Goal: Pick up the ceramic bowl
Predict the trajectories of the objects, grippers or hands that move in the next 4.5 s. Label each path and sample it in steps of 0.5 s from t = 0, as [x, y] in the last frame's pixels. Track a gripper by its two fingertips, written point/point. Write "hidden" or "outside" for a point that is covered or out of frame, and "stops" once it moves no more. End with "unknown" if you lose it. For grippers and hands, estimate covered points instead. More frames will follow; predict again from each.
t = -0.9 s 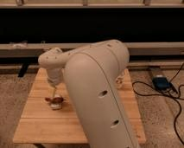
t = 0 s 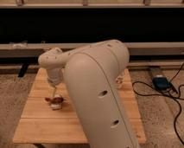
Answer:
robot's right gripper: [52, 99]/[62, 84] [52, 99]/[62, 84] [52, 99]/[62, 84] [56, 96]/[66, 82] [73, 87]/[83, 74] [85, 84]/[95, 72] [85, 83]/[95, 73] [84, 85]/[94, 75] [83, 86]/[92, 78] [86, 84]/[89, 81]

